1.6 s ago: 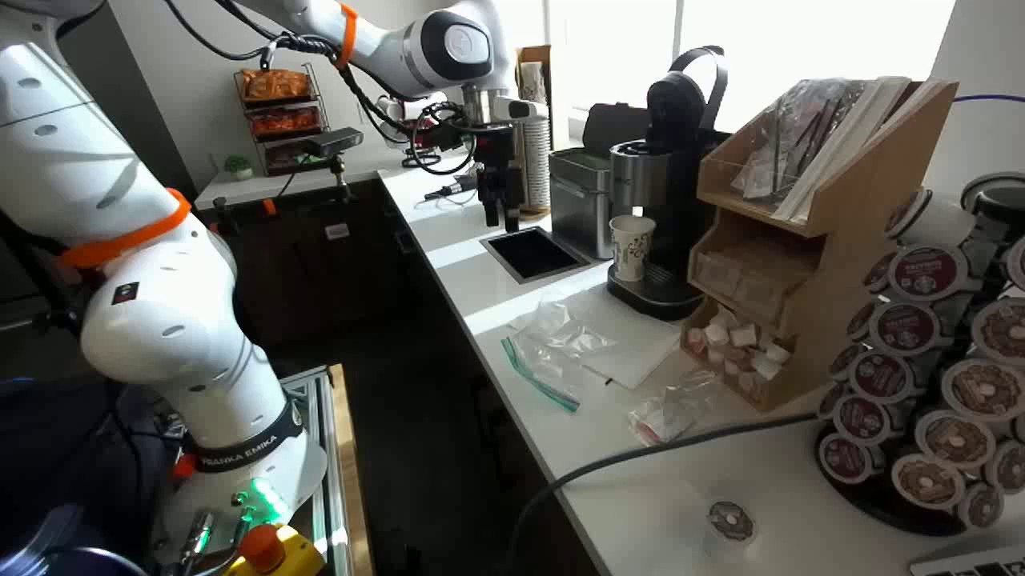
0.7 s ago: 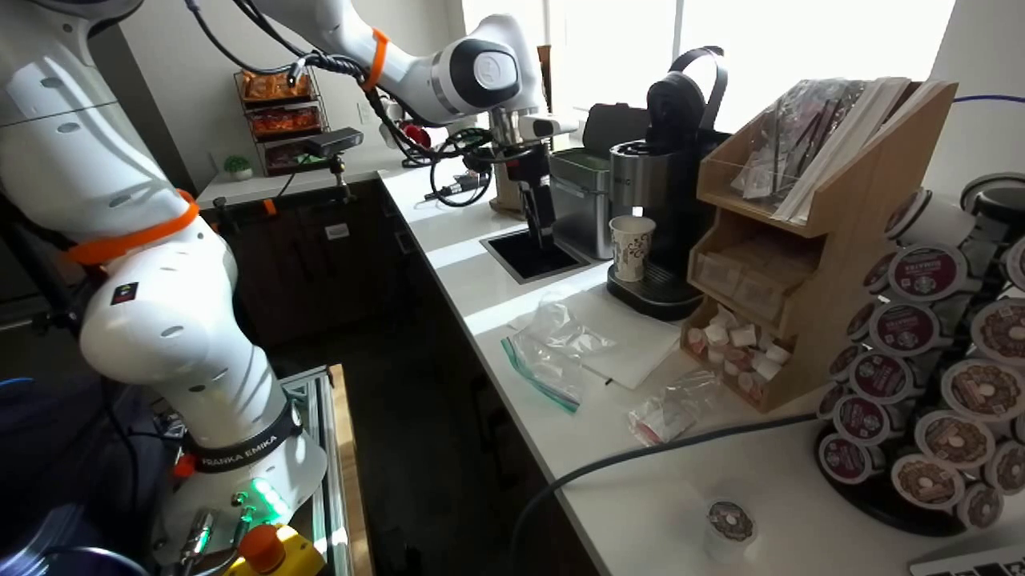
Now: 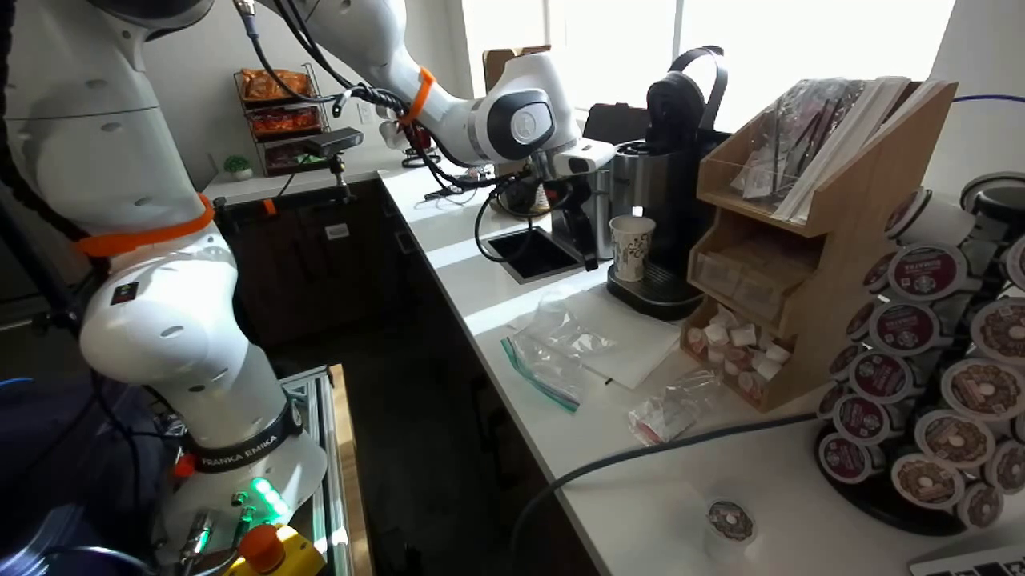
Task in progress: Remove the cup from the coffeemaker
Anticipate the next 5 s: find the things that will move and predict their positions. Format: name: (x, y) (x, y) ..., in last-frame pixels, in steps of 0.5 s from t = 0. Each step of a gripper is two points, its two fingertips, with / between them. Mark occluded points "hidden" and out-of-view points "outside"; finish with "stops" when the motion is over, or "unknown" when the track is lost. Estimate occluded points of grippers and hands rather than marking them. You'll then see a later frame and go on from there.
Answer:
gripper: (594, 269)/(583, 251) (597, 269)/(587, 250) (610, 262)/(604, 239) (614, 257)/(610, 231) (618, 256)/(614, 227) (619, 254)/(615, 222) (619, 254)/(617, 230) (617, 251)/(616, 236) (613, 259)/(612, 226) (614, 255)/(613, 221) (610, 253)/(611, 218)

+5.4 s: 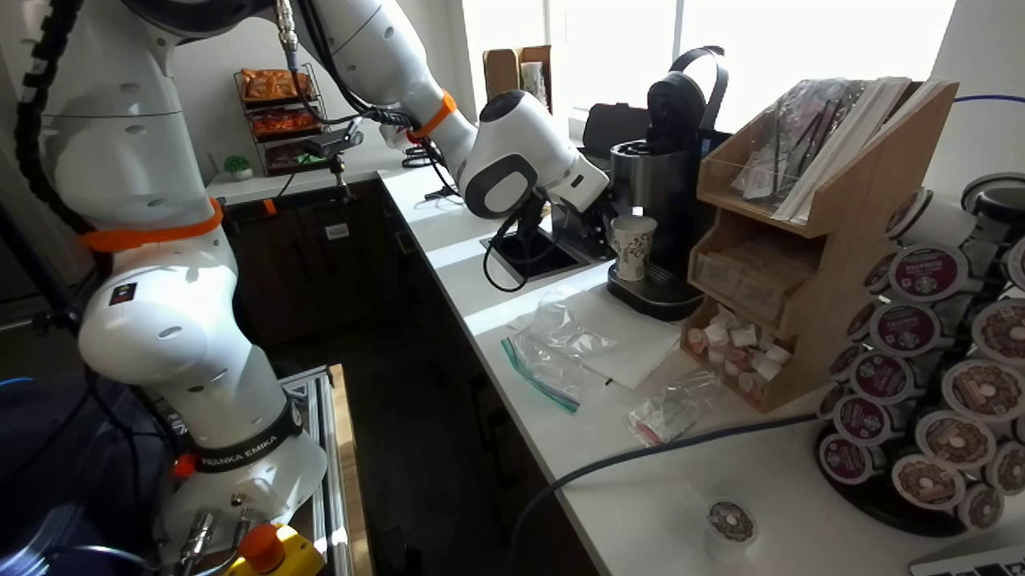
patterned paper cup: (633, 248) (633, 248) (633, 248) (632, 248) (631, 248) (630, 248) (630, 246) (633, 246) (639, 252) (632, 251) (609, 249)
gripper: (613, 256)/(614, 220) (629, 267)/(628, 229) (630, 269)/(629, 231) (631, 265)/(630, 238) (629, 268)/(628, 237) (629, 263)/(628, 246) (631, 256)/(631, 252) (634, 256)/(634, 255) (641, 262)/(641, 262) (638, 264)/(638, 263) (612, 259)/(612, 258)

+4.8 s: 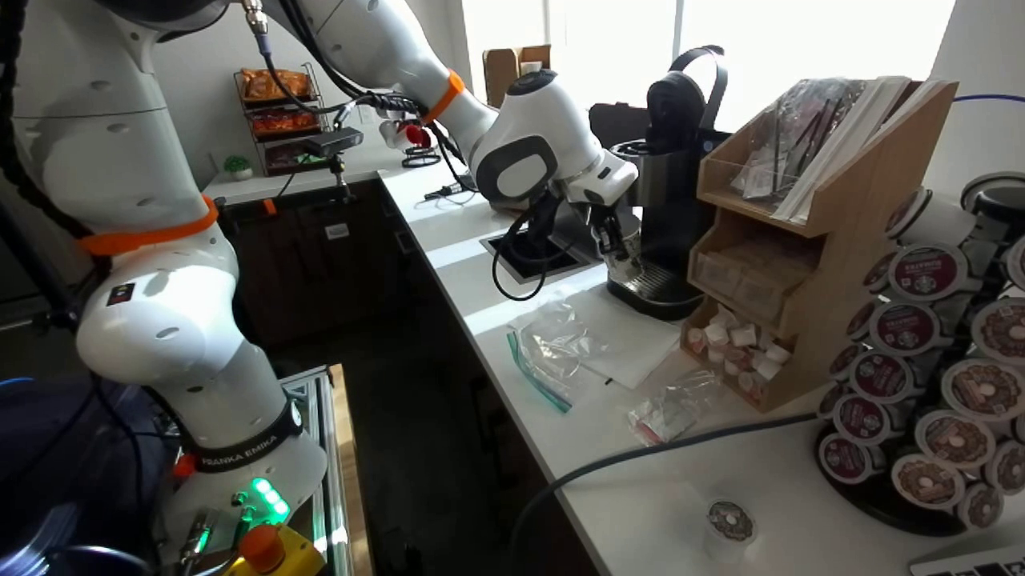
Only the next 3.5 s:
patterned paper cup: (620, 248) (593, 252) (580, 260) (569, 268) (564, 275) stops
gripper: (623, 258)/(623, 258) (599, 261)/(599, 260) (585, 267)/(585, 267) (579, 273)/(579, 272) (573, 283)/(572, 282) (574, 290)/(567, 280) (583, 283)/(566, 261) (587, 269)/(569, 247)

